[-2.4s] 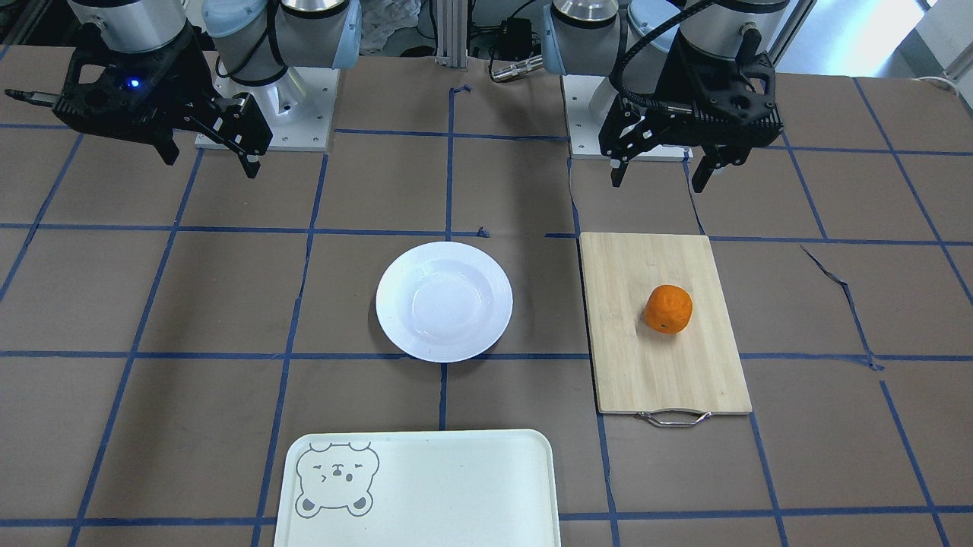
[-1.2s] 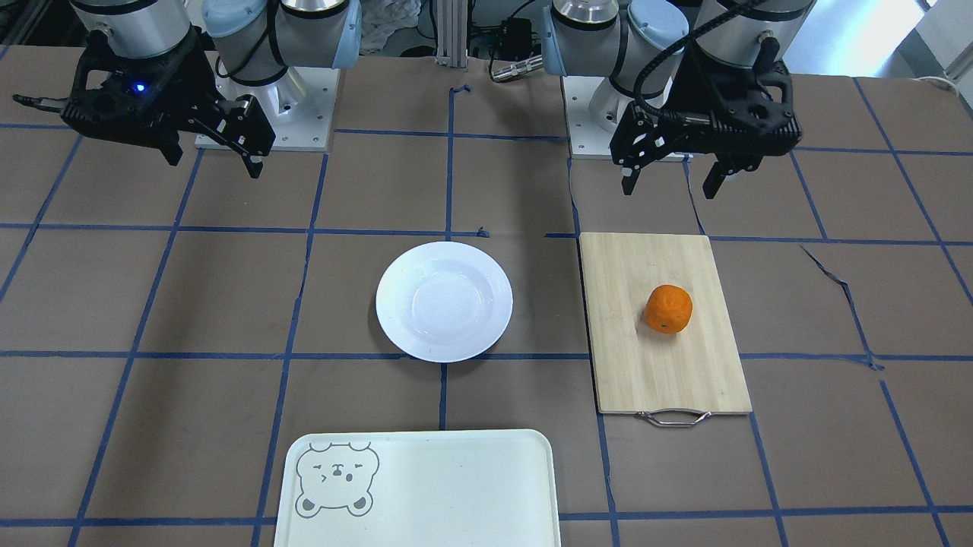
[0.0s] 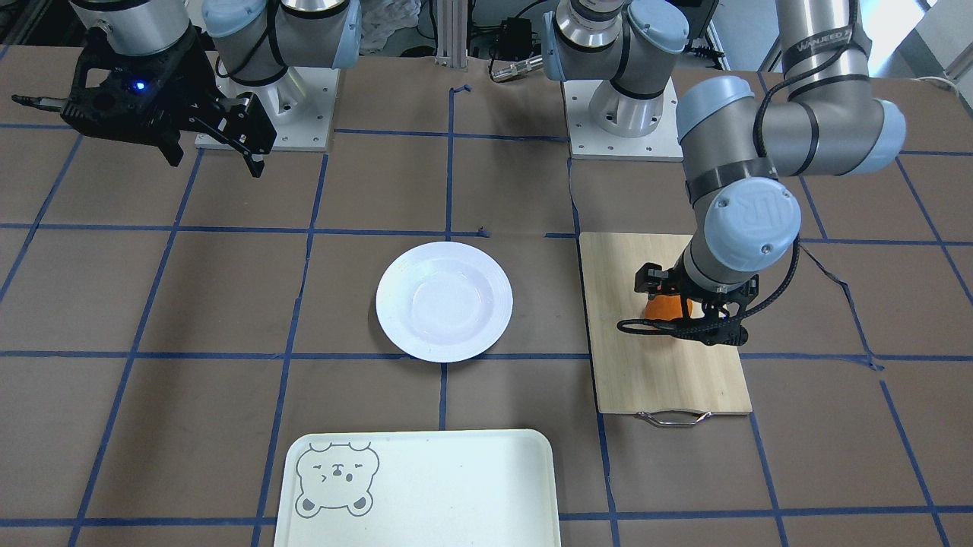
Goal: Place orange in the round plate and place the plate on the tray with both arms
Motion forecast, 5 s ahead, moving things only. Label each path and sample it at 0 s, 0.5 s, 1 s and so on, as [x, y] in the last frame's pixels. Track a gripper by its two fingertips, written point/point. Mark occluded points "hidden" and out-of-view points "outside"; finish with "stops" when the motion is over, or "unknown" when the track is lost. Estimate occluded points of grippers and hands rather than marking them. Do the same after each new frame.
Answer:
orange: [667, 308] [665, 308] [663, 308] [621, 304] [509, 292] [486, 289] [463, 285] [449, 282] [445, 281] [450, 280] [453, 280]
robot's left gripper: [718, 294]/[658, 289] [700, 313]/[645, 304] [693, 312]/[652, 307] [641, 303]/[599, 305] [511, 278]/[473, 291] [470, 269]/[430, 281] [538, 278]/[480, 293] [618, 204]/[541, 212] [641, 194]/[560, 197] [700, 202]/[618, 200] [704, 191]/[624, 190]
robot's right gripper: [257, 173]/[182, 163] [258, 173]/[184, 163] [259, 174]/[185, 164] [259, 176]/[185, 166] [260, 176]/[185, 167] [260, 177]/[186, 167] [260, 177]/[186, 168] [260, 178]/[186, 168] [265, 201]/[195, 190] [301, 300]/[238, 292] [361, 353]/[307, 355]

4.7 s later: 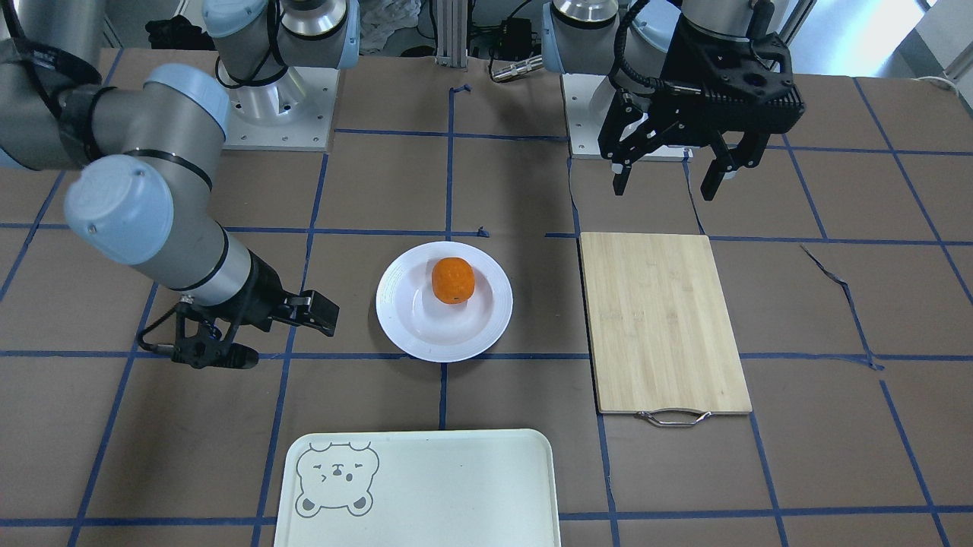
orange: [453, 280] [453, 280] [453, 280] [453, 280] [454, 280] [457, 289] [463, 311] [467, 344] [461, 409] [455, 474] [450, 522]
white round plate: [444, 301] [444, 301] [444, 301] [444, 301] [445, 301] [447, 303] [448, 309] [447, 327] [443, 385] [439, 444] [436, 487]
robot's right gripper: [331, 329]/[273, 325] [377, 360]/[326, 366] [400, 350]/[354, 361] [415, 335]/[377, 346] [420, 333]/[394, 342] [420, 327]/[398, 336] [418, 327]/[405, 332] [412, 330]/[409, 331] [403, 354]/[400, 356] [386, 450]/[383, 452] [389, 526]/[386, 527]

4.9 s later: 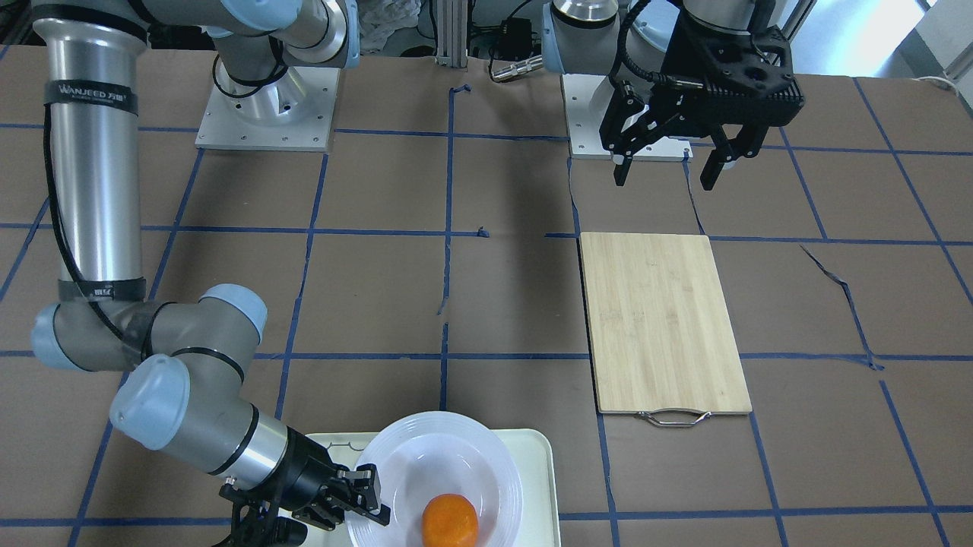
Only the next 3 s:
robot's right gripper: [388, 518]/[385, 519] [389, 529]/[386, 530] [387, 529]/[375, 531] [365, 514]/[314, 514] [302, 377]/[233, 370] [272, 239]/[196, 229] [265, 198]/[190, 186]

